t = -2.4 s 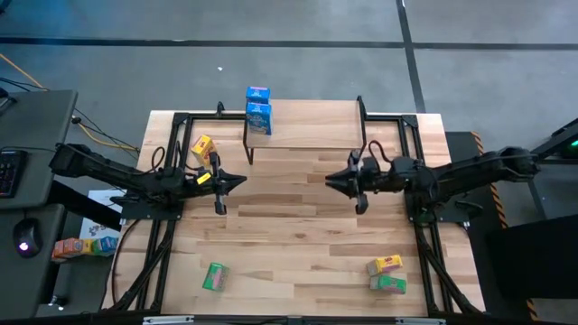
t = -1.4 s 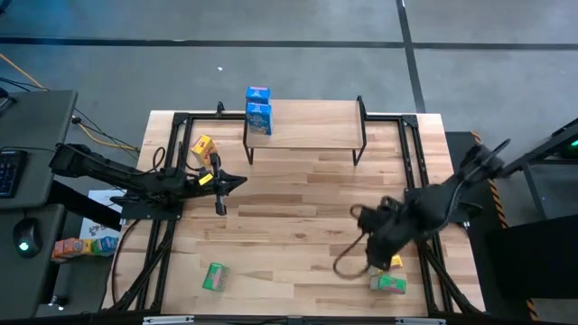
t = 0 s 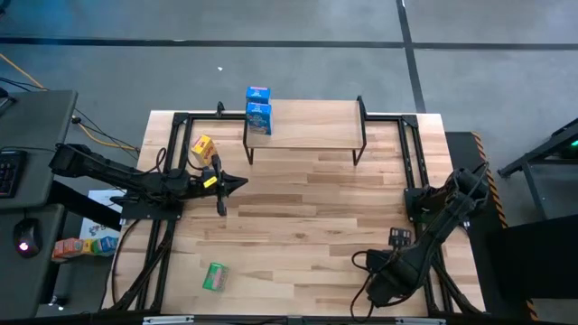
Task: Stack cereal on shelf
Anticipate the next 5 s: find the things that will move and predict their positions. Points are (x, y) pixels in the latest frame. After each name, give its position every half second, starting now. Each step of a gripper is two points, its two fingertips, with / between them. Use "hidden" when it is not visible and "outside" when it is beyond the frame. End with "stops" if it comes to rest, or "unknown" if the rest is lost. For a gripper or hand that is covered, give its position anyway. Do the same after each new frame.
yellow cereal box: hidden hidden hidden hidden hidden hidden hidden (306, 211) (311, 168) (318, 125) (321, 125)
robot's left gripper: (248, 180)/(248, 181) (248, 180)/(248, 180) (248, 180)/(248, 181) (248, 180)/(248, 181) (248, 181)/(248, 181) (248, 181)/(248, 181) (247, 177)/(247, 177) (217, 201)/(217, 201) (213, 205)/(213, 205) (214, 204)/(214, 205) (220, 197)/(220, 197)
robot's right gripper: (397, 271)/(399, 248) (386, 271)/(387, 248) (385, 272)/(387, 250) (384, 274)/(386, 252) (386, 271)/(387, 250) (385, 263)/(386, 251) (380, 248)/(380, 241) (338, 226)/(338, 222) (319, 154)/(321, 150) (332, 128)/(334, 125) (336, 123)/(339, 121)

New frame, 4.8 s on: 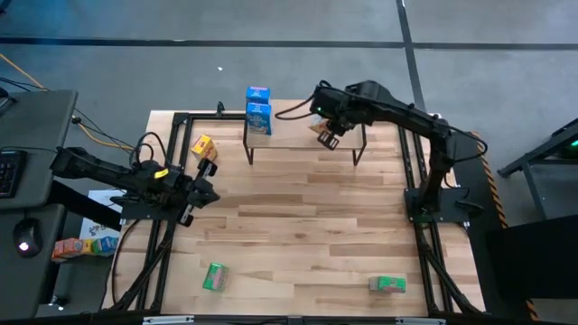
yellow cereal box: (322, 125) (319, 125) (314, 125) (312, 124) (310, 121) (309, 120) (309, 120) (307, 118) (298, 114) (288, 109) (283, 107)
robot's left gripper: (219, 198)/(219, 198) (220, 197)/(220, 197) (221, 197)/(220, 197) (221, 197)/(221, 197) (224, 197)/(224, 197) (227, 197)/(227, 197) (229, 194)/(229, 194) (230, 192)/(230, 193) stops
robot's right gripper: (335, 125)/(337, 122) (333, 125)/(335, 122) (325, 126)/(330, 120) (312, 120)/(318, 111) (333, 125)/(337, 119) (331, 147)/(331, 146) (320, 135)/(320, 135) (317, 128)/(317, 128) (313, 121)/(313, 121) (299, 116)/(299, 116) (296, 110)/(296, 110)

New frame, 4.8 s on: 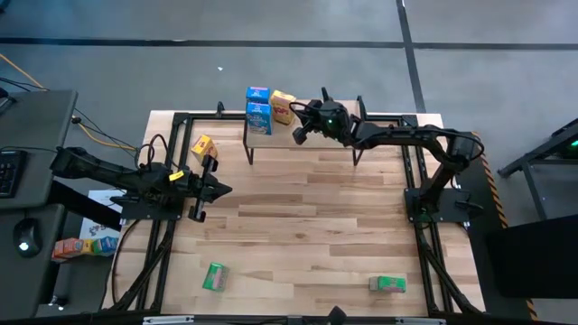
robot's left gripper: (232, 190)/(232, 190) (232, 190)/(232, 190) (232, 189)/(232, 189) (233, 188)/(233, 189) (233, 156)/(237, 164) (199, 136)/(214, 143) (191, 138)/(207, 143) (194, 140)/(209, 145) (196, 145)/(210, 151) (198, 148)/(208, 152) (203, 149)/(210, 153)
robot's right gripper: (296, 112)/(296, 112) (298, 107)/(298, 107) (322, 135)/(322, 135) (330, 173)/(330, 173) stops

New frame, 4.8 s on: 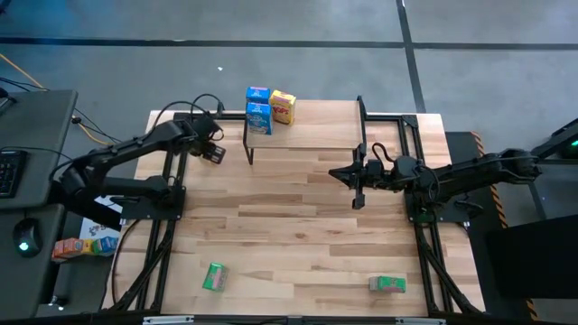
yellow cereal box: (204, 151) (218, 164) (259, 172) (294, 141) hidden hidden (283, 123) (284, 123) (284, 122) stops
robot's left gripper: (202, 147)/(209, 150) (209, 166)/(214, 170) (254, 166)/(257, 172) (290, 136)/(291, 146) (284, 122)/(285, 130) (285, 115)/(286, 124) (279, 121)/(281, 130) (281, 121)/(283, 130) (280, 118)/(282, 130) (280, 102)/(283, 118) (282, 89)/(288, 104)

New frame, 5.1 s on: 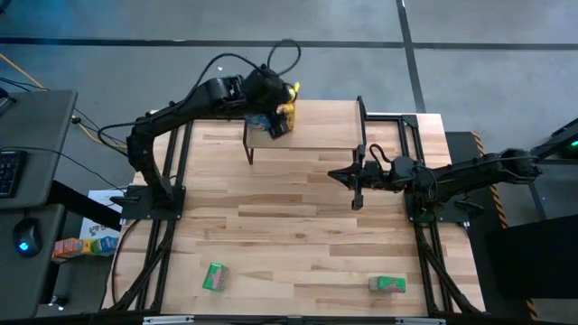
robot's left gripper: (282, 98)/(288, 112) (283, 125)/(283, 125) (281, 132)/(281, 132) (277, 124)/(277, 124) (280, 127)/(280, 127) (277, 162)/(277, 162) (246, 181)/(246, 181) stops
robot's right gripper: (328, 173)/(328, 173) (328, 174)/(328, 174) (328, 173)/(328, 173) (328, 173)/(328, 173) (328, 173)/(328, 173) (328, 173)/(328, 173) (332, 173)/(332, 173) (321, 184)/(321, 170) (342, 236)/(346, 215) (370, 275)/(381, 253) (378, 291)/(388, 268)

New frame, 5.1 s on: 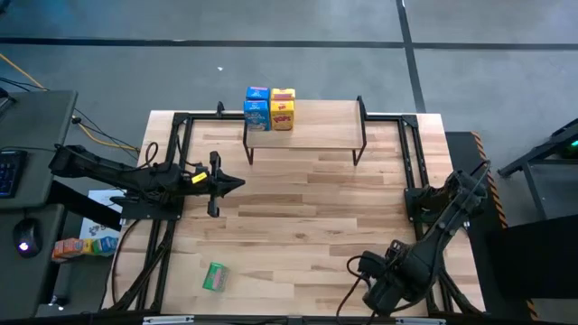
green cereal box: hidden hidden hidden hidden hidden hidden (313, 123) (318, 114) (316, 110) stops
robot's right gripper: (380, 293)/(389, 269) (390, 298)/(397, 273) (392, 291)/(397, 266) (391, 291)/(393, 271) (378, 283)/(378, 274) (330, 230)/(330, 223) (320, 136)/(322, 131) (327, 112)/(331, 108) (322, 115)/(326, 112) (314, 117)/(321, 110) (314, 118)/(322, 108)

